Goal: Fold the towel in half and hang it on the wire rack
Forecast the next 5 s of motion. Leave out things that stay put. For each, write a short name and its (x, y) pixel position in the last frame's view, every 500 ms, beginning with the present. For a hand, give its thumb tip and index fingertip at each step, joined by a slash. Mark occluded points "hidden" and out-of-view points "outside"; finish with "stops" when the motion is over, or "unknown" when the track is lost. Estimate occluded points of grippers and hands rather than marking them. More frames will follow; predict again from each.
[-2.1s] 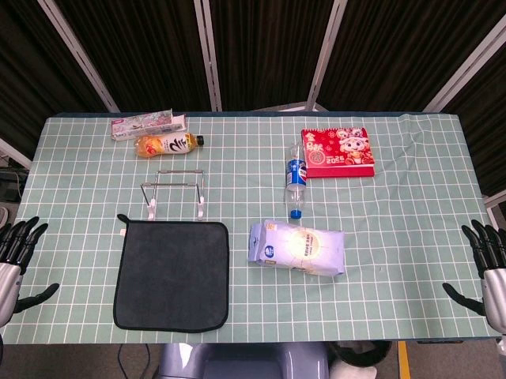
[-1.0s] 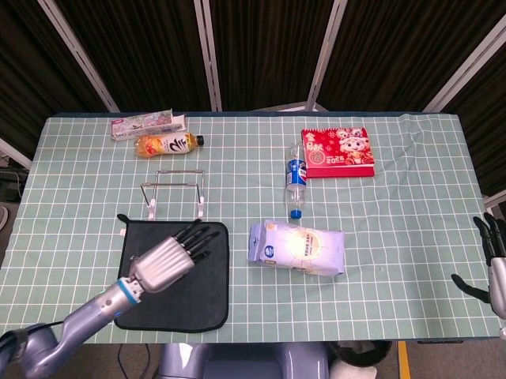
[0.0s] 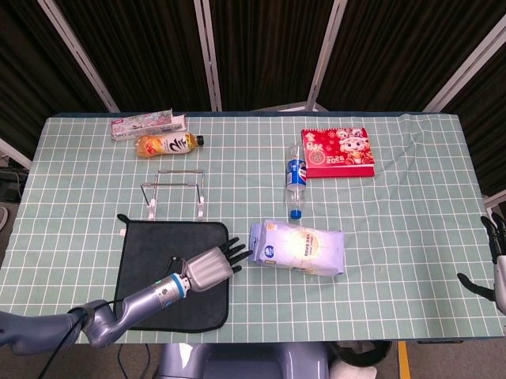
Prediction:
black and blue towel: (172, 275) (172, 275) (172, 275) (172, 275) (172, 275) (170, 275) (165, 275) (155, 275) (149, 275) (146, 275) (144, 275)
left robot hand: (241, 268)/(252, 252) (242, 269)/(254, 253) (242, 268)/(253, 253) (240, 268)/(252, 251) (236, 268)/(251, 249) (229, 267)/(244, 248) (211, 266)/(225, 246) (175, 264)/(188, 243) (150, 262)/(164, 241) (138, 261)/(153, 241) (132, 260)/(145, 239)

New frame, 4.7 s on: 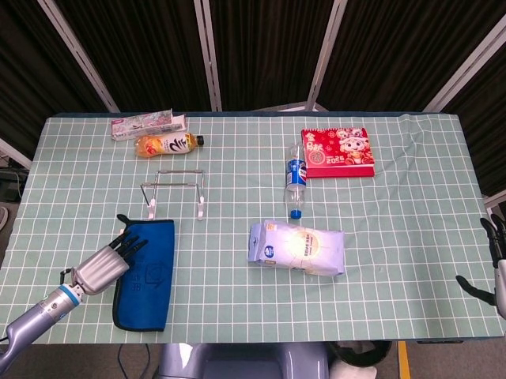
left robot hand: (134, 261)/(147, 241) (130, 260)/(144, 238) (120, 262)/(135, 230) (118, 258)/(133, 221) (149, 234)/(159, 212) (158, 231)/(165, 212) (157, 233)/(162, 217) (157, 232)/(162, 220) (159, 232)/(163, 221) (158, 235)/(161, 225) (155, 236)/(157, 228)
right robot hand: (457, 276)/(481, 219) (456, 276)/(480, 219) (454, 278)/(477, 220) (452, 278)/(475, 220) (453, 276)/(476, 219) (453, 275)/(475, 218) (453, 275)/(474, 217) (452, 275)/(472, 218) stops

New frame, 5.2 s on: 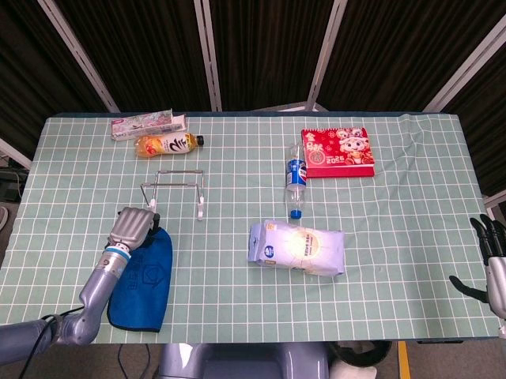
black and blue towel: (141, 276) (147, 251) (158, 217) (167, 190) (168, 180) (171, 180) (172, 184) (171, 192) (171, 197) stops
left robot hand: (153, 236)/(156, 227) (141, 221)/(143, 211) (142, 196)/(144, 185) (153, 166)/(153, 156) (167, 148)/(167, 138) (179, 146)/(181, 136) (187, 154)/(190, 143) (186, 167)/(193, 141) (178, 171)/(184, 121) (145, 172)/(139, 116) (104, 185)/(91, 122)
right robot hand: (450, 276)/(470, 219) (450, 277)/(472, 219) (453, 276)/(476, 218) (455, 275)/(479, 217) (455, 274)/(479, 216) (456, 273)/(480, 215) stops

